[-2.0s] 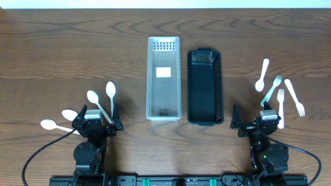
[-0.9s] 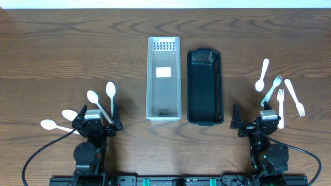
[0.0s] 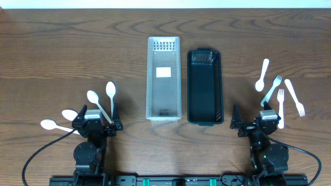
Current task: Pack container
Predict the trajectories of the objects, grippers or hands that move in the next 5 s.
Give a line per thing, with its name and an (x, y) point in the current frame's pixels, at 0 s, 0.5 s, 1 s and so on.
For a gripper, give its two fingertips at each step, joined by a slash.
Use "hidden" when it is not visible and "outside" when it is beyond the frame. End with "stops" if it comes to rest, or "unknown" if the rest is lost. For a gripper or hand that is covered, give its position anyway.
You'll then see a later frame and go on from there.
white plastic spoon: (262, 75) (262, 75) (262, 75) (262, 75) (262, 75) (262, 75) (262, 75) (262, 75) (259, 74) (256, 74) (249, 74)
robot's left gripper: (86, 106)/(114, 105) (86, 106)/(113, 105) (78, 107)/(108, 104) (83, 101)/(112, 98) stops
robot's right gripper: (236, 105)/(264, 102) (231, 107)/(256, 105) (242, 84)/(270, 87) (253, 58)/(279, 64) (249, 72)/(272, 78) (250, 75)/(273, 80) (251, 72)/(273, 78) (251, 75)/(269, 80) (256, 78)/(262, 80) (260, 78)/(260, 78) (247, 65)/(248, 65)

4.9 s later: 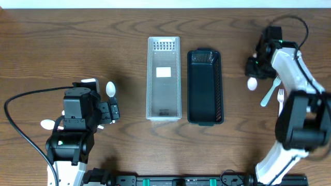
white plastic spoon: (253, 73) (233, 78) (212, 83) (200, 86) stops
robot's right gripper: (253, 74)/(253, 74) (210, 69)/(211, 69) (200, 87)/(207, 87) (203, 63)/(218, 65) (272, 50)/(294, 63) (269, 66)/(289, 78) (264, 74)/(283, 85) (266, 78)/(285, 89) (267, 79)/(283, 88) (271, 81)/(279, 86) (273, 82)/(278, 84)

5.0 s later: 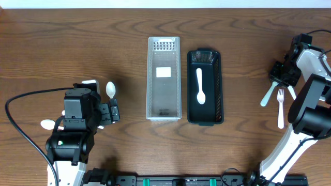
mint green plastic fork: (270, 90) (262, 88) (223, 86) (205, 89) (202, 94) (199, 99) stops
robot's right gripper: (273, 82)/(278, 84) (263, 76)/(267, 78) (213, 59)/(219, 59) (199, 84)/(206, 84) (201, 73)/(220, 72) (260, 80)/(290, 89) (264, 109)/(290, 121) (267, 103)/(290, 113) (278, 95)/(303, 103) (274, 100)/(297, 108) (271, 103)/(293, 110)

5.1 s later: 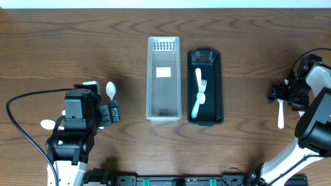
white plastic fork: (281, 108) (281, 108) (281, 108) (279, 108) (268, 95) (228, 85) (209, 93) (208, 98) stops
robot's right gripper: (271, 103)/(293, 110) (270, 103)/(288, 109) (275, 105)/(283, 108) (278, 105)/(280, 106) (266, 90)/(267, 90) (224, 65)/(226, 65) (207, 94)/(209, 94) (199, 79)/(213, 79) (274, 48)/(298, 51) (310, 73)/outside (290, 104)/(313, 99)

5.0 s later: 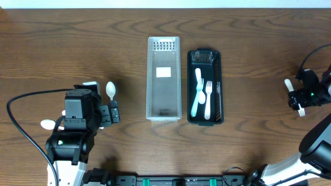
white plastic fork: (295, 98) (295, 98) (295, 98) (293, 98) (289, 97) (286, 94) (254, 67) (231, 76) (208, 86) (202, 78) (202, 78)
robot's right gripper: (290, 104)/(313, 99) (285, 111)/(305, 104) (284, 110)/(303, 106) (287, 110)/(298, 108) (289, 109)/(294, 108) (284, 104)/(289, 104) (243, 68)/(249, 68) (207, 75)/(213, 75) (206, 95)/(215, 95) (200, 74)/(219, 72) (245, 43)/(276, 44)

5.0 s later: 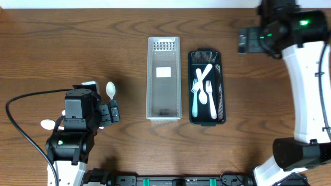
white plastic spoon: (112, 100) (112, 100) (112, 100) (112, 100) (112, 100) (113, 100) (115, 99) (115, 98) (120, 94) (143, 94) (167, 94)
robot's left gripper: (85, 107)/(113, 103) (79, 84)/(109, 80) (97, 93)/(121, 90) (105, 99)/(127, 97) (105, 105)/(128, 102) (109, 103)/(123, 102) (114, 101)/(118, 101) (116, 101)/(117, 101) (119, 88)/(119, 88) (167, 73)/(168, 73) (163, 86)/(174, 89)
robot's right gripper: (245, 43)/(276, 44) (253, 67)/(280, 72) (244, 80)/(270, 85) stops

